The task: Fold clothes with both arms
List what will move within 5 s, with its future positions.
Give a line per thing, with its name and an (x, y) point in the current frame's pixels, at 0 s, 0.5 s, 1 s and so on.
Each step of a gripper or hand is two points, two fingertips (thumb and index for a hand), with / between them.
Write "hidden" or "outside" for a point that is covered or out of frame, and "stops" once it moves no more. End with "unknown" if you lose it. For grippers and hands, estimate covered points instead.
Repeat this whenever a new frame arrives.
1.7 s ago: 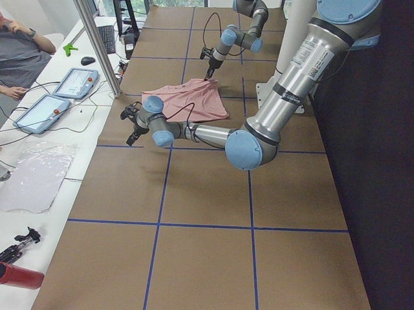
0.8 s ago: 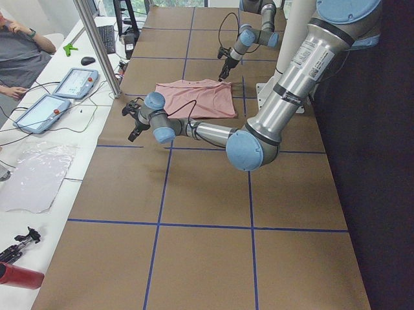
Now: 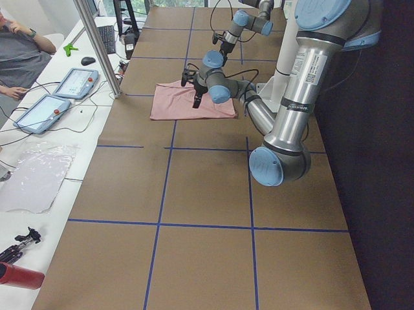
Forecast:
robot's left gripper: (194, 108)/(197, 94) (226, 107)/(224, 94) (232, 115)/(230, 107) (235, 117)/(233, 110) (234, 115)/(233, 111) (234, 112)/(234, 112) stops
robot's right gripper: (217, 70)/(217, 63) (216, 69)/(215, 62) (215, 69)/(215, 62) (215, 69)/(215, 62) (215, 69)/(214, 62) (214, 72)/(215, 66) (216, 80)/(219, 74) (221, 85)/(224, 79) (222, 90)/(225, 85) (224, 88)/(227, 82) (225, 89)/(228, 83)

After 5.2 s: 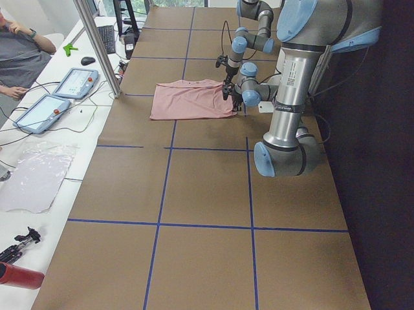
pink shirt: (195, 100) (195, 100) (195, 100) (199, 97) (208, 93) (208, 93) (205, 95) (202, 96) (200, 96) stops
robot's left gripper: (233, 111)/(233, 111) (233, 111)/(233, 111) (233, 111)/(233, 111) (233, 101)/(233, 101) (240, 83)/(240, 82) (234, 80)/(234, 80) (209, 89)/(209, 89) (195, 98)/(195, 98) (185, 106)/(186, 104) (176, 109)/(180, 99) (175, 110)/(180, 98)
robot's right gripper: (225, 89)/(228, 83) (226, 89)/(228, 85) (226, 87)/(227, 87) (227, 83)/(228, 82) (235, 62)/(235, 62) (236, 62)/(236, 61) (220, 68)/(220, 68) (202, 75)/(202, 75) (186, 81)/(187, 79) (181, 81)/(185, 73) (196, 90)/(198, 82)

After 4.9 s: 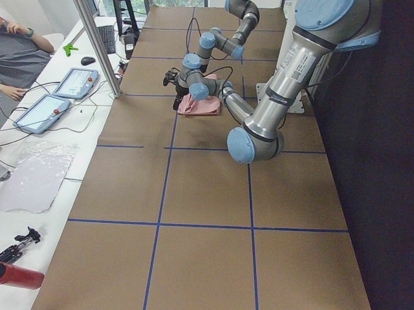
robot's left gripper: (175, 110)/(180, 98) (175, 110)/(180, 99) (175, 111)/(180, 100) (184, 114)/(188, 102) (196, 113)/(199, 102) (185, 118)/(187, 108) (157, 121)/(162, 112) (161, 108)/(168, 97) (144, 113)/(158, 105) (134, 161)/(150, 148) (154, 211)/(164, 190)
robot's right gripper: (194, 89)/(197, 80) (196, 92)/(197, 82) (177, 82)/(180, 72) (166, 66)/(169, 57) (168, 62)/(170, 53) (169, 62)/(171, 53) (170, 62)/(172, 53) (171, 55)/(172, 47) (170, 26)/(169, 19) (185, 8)/(183, 1) (201, 12)/(200, 6)

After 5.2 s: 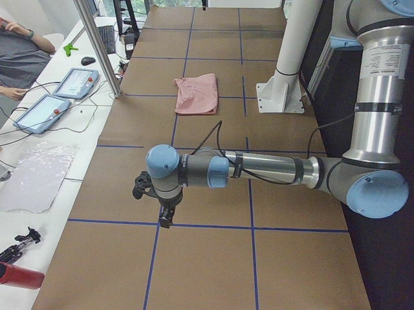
robot's left gripper: (169, 223)/(177, 200) (181, 228)/(188, 204) (181, 227)/(188, 204) (178, 226)/(185, 202) (179, 226)/(186, 203) (179, 227)/(187, 204) stops

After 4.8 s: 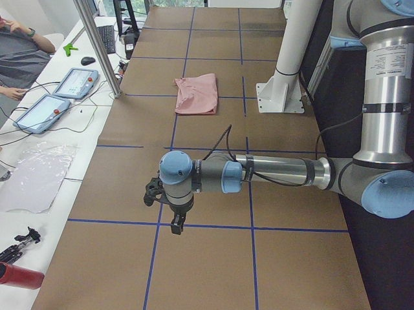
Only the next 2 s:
hand on the right: (3, 21)/(10, 30) (3, 21)/(10, 30) (6, 22)/(9, 26) (9, 22)/(8, 21) (11, 22)/(8, 18)

